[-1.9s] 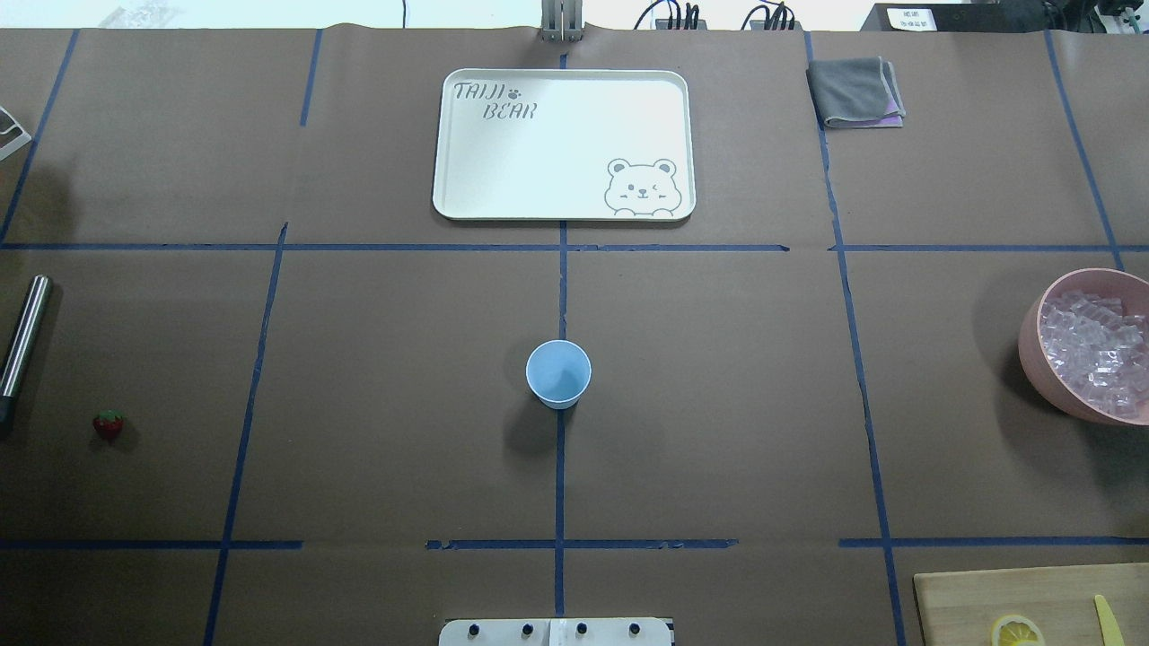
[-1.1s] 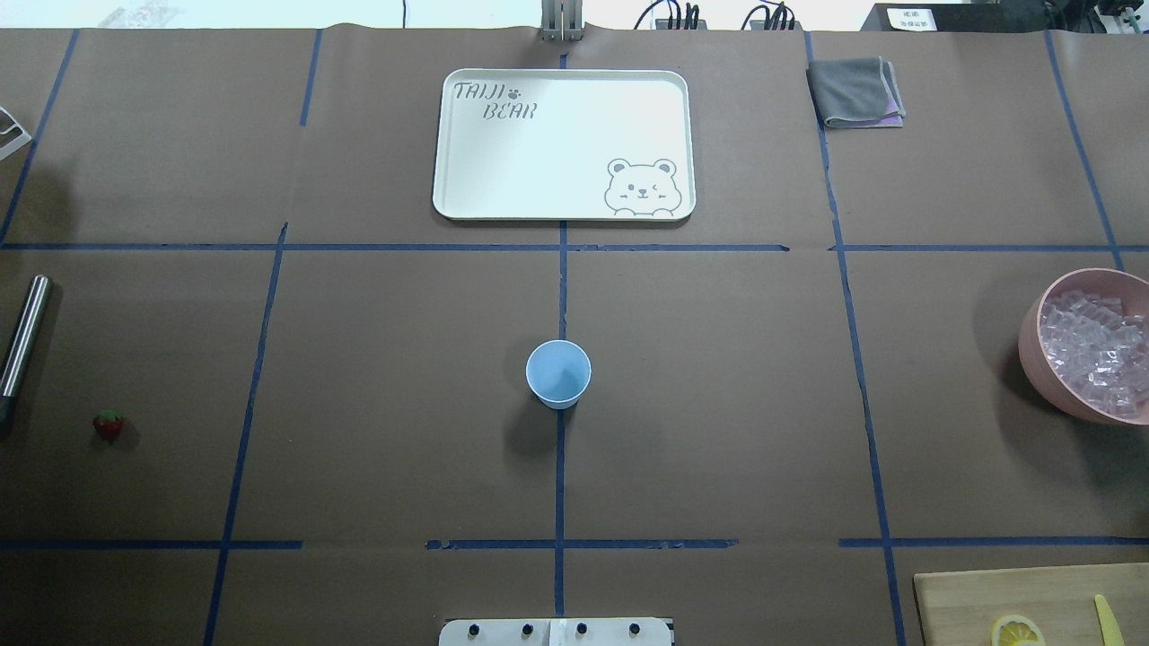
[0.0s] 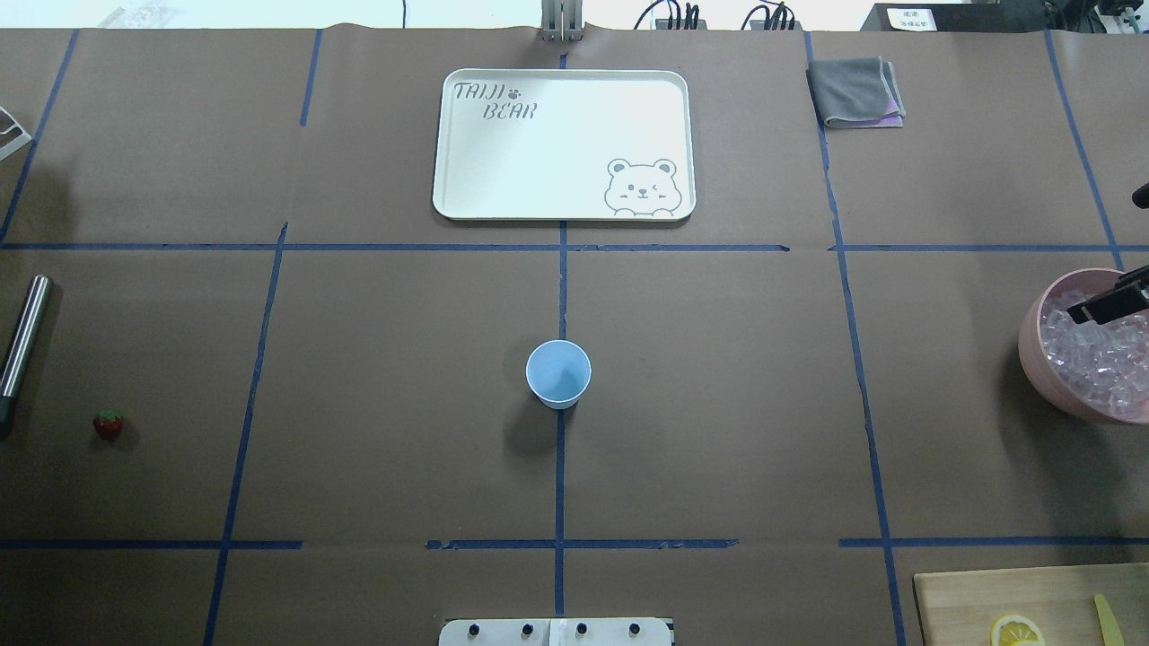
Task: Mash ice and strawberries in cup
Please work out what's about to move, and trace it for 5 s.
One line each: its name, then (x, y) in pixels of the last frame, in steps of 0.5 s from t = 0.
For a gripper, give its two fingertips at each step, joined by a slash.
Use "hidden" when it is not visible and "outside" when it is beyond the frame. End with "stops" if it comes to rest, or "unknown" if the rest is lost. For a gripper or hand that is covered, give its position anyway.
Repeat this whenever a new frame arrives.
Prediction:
clear ice cube: (1079, 337) (1079, 337) (1079, 337) (1079, 337) (1068, 274) (1023, 225) (808, 221) (677, 266) (625, 302) (572, 338) (557, 365)
robot's right gripper: (1071, 317)/(1118, 287) (1066, 341)/(1108, 314) (1066, 344)/(1098, 323) (1070, 337)/(1081, 329) (1058, 281)/(1070, 274) (975, 216)/(989, 212) (797, 217)/(814, 215) (650, 264)/(668, 263) (532, 317)/(550, 317) (537, 344)/(555, 344) (542, 361)/(560, 361)

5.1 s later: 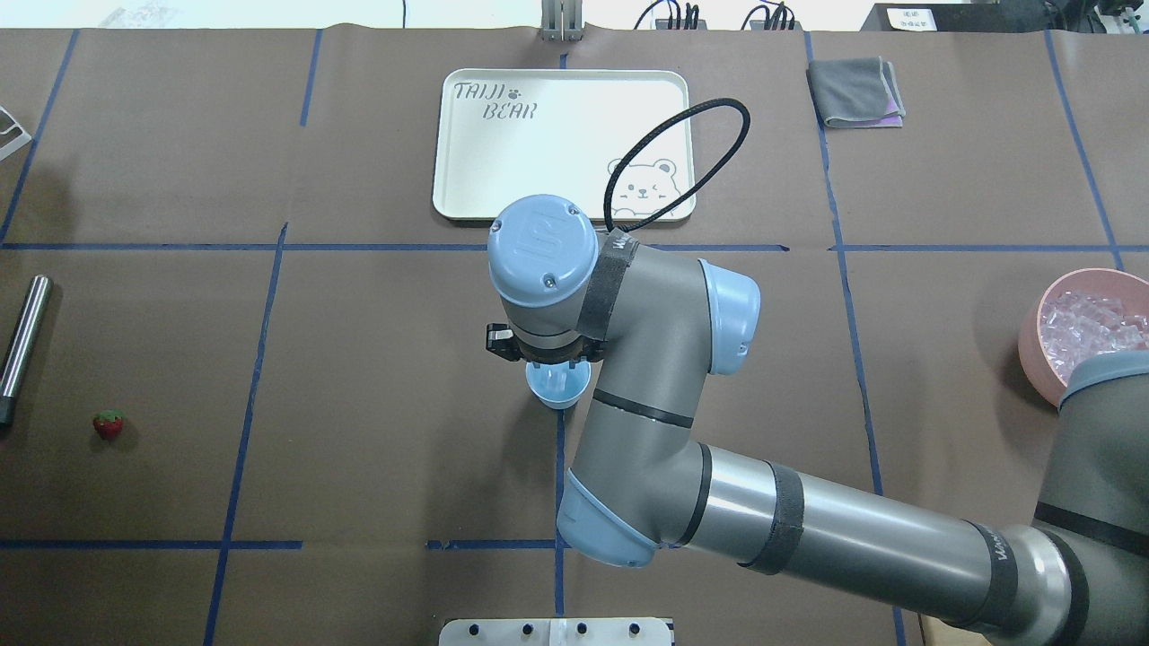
robot's right gripper: (541, 366)/(563, 366) (516, 369)/(586, 369) (566, 316)/(642, 316) (741, 260)/(814, 248) (942, 254)/(1005, 234) (1075, 304)/(1134, 279) (1104, 326)/outside (1115, 330)/outside (1110, 336)/outside (1105, 344)/(1144, 328) (1107, 348)/(1144, 333)

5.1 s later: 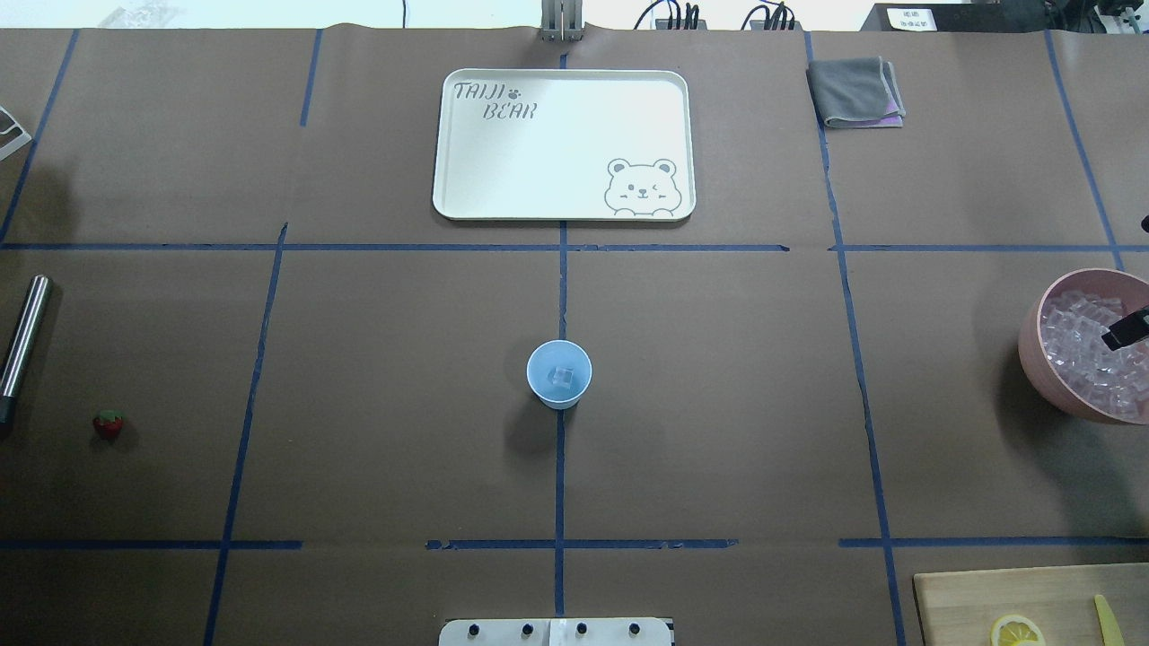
clear ice cube: (1126, 346) (1126, 346) (1118, 308) (1082, 238) (888, 256) (699, 305) (578, 344) (557, 363) (558, 372) stops
robot's right gripper: (1108, 349)/(1143, 334) (1115, 347)/(1133, 340) (1111, 319)/(1125, 313) (1073, 240)/(1089, 234) (893, 242)/(911, 238) (688, 305)/(707, 304) (557, 344)/(575, 344) (539, 366)/(556, 367) (549, 370)/(566, 371) (526, 367)/(588, 371) (535, 362)/(610, 366)

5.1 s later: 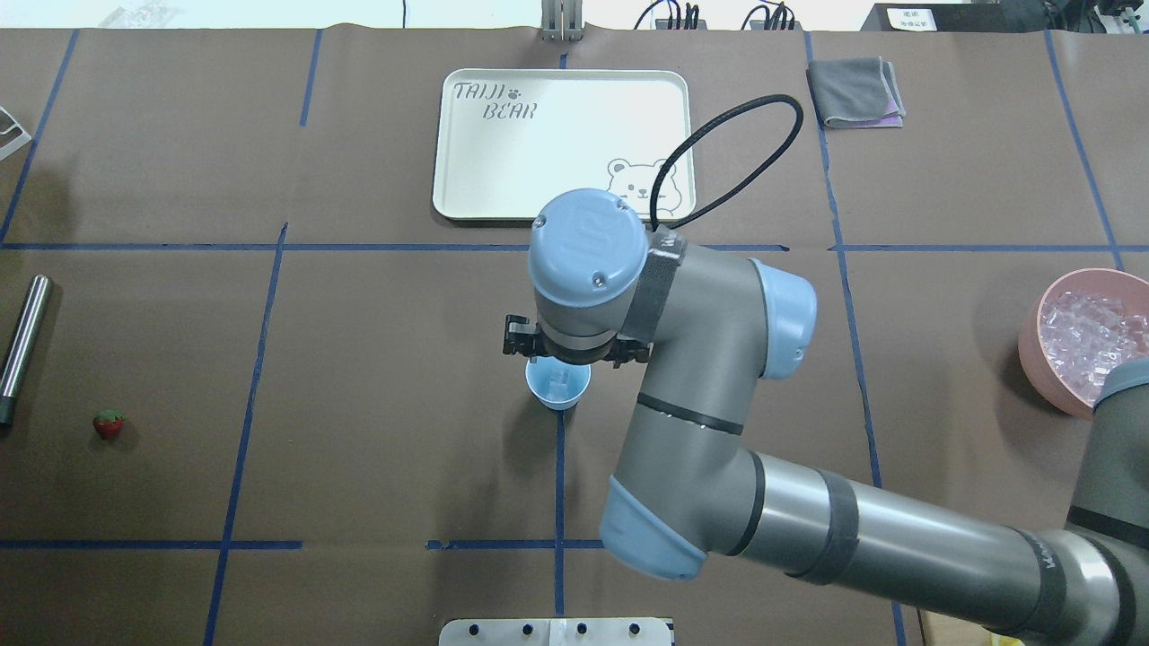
clear ice cube: (1099, 375) (1099, 375) hidden (1099, 375) (1099, 375) (1099, 375) (1099, 375) (1099, 375) (1088, 351) (984, 300) (831, 273)
robot's right gripper: (544, 354)/(618, 357) (688, 293)/(761, 285) (910, 264)/(978, 243) (1058, 324)/(1116, 296) (1087, 350)/(1140, 324) (1090, 353)/(1136, 330) (1083, 368)/(1126, 346) (1090, 374)/(1112, 363) (1083, 363)/(1100, 354) (1012, 277)/(1033, 271) (818, 269)/(840, 267)

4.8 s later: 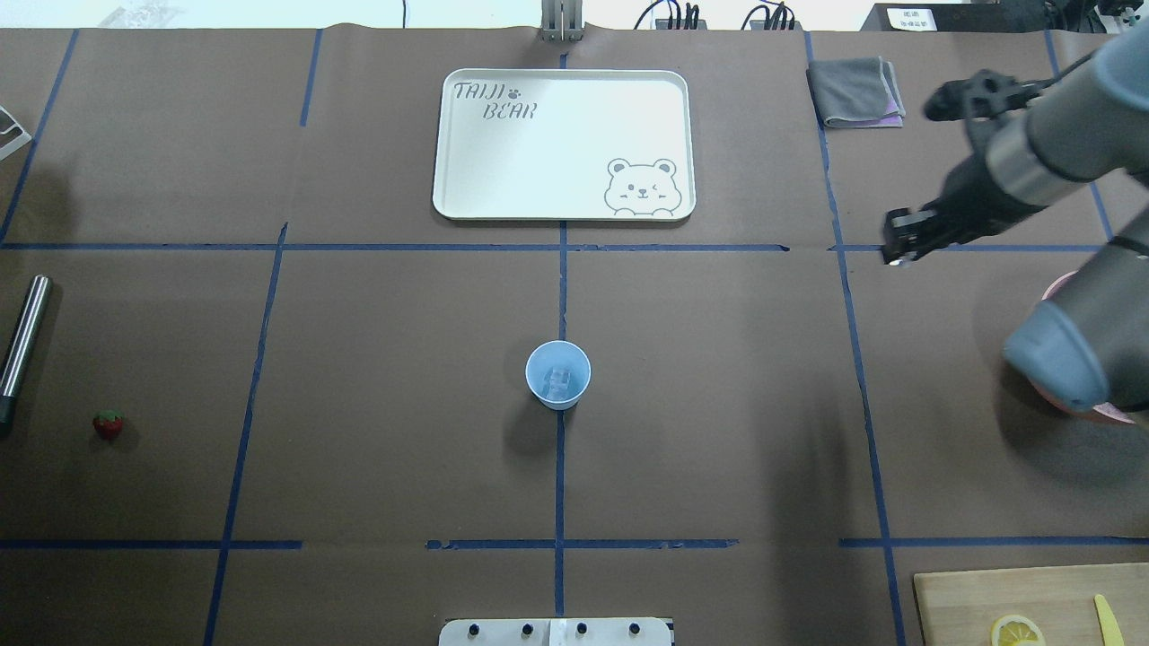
clear ice cube: (896, 262) (712, 293) (588, 338) (557, 368) hidden (555, 377) stops
robot's right gripper: (887, 261)/(909, 258) (702, 290)/(725, 289) (576, 335)/(600, 338) (548, 367)/(572, 370) (525, 370)/(591, 377) (566, 300)/(640, 305) (722, 200)/(793, 194) (936, 168)/(1000, 150) (1143, 205)/outside outside outside

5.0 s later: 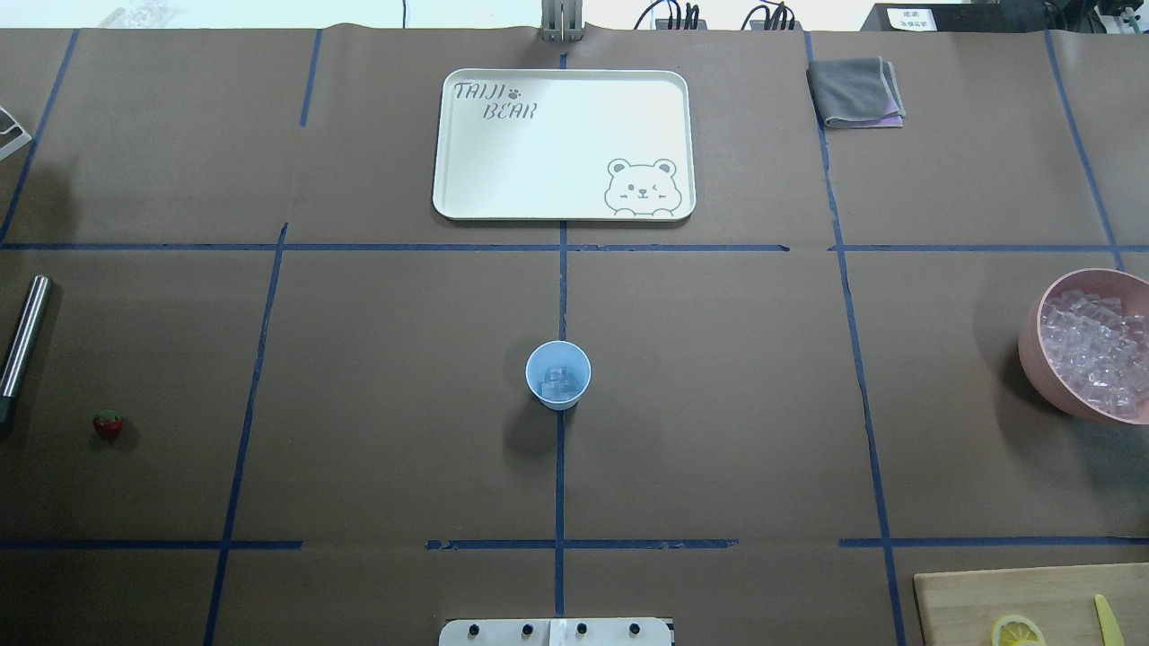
red strawberry: (108, 425) (108, 425) (108, 425) (108, 425) (108, 425) (108, 425) hidden hidden hidden hidden (309, 310)
robot's left gripper: outside outside outside outside/(44, 281) (42, 343)/(106, 349) (55, 384)/(117, 395) (70, 404)/(130, 416) (90, 415)/(130, 424) (108, 416)/(127, 421) (162, 375)/(181, 380) (274, 310)/(296, 313)

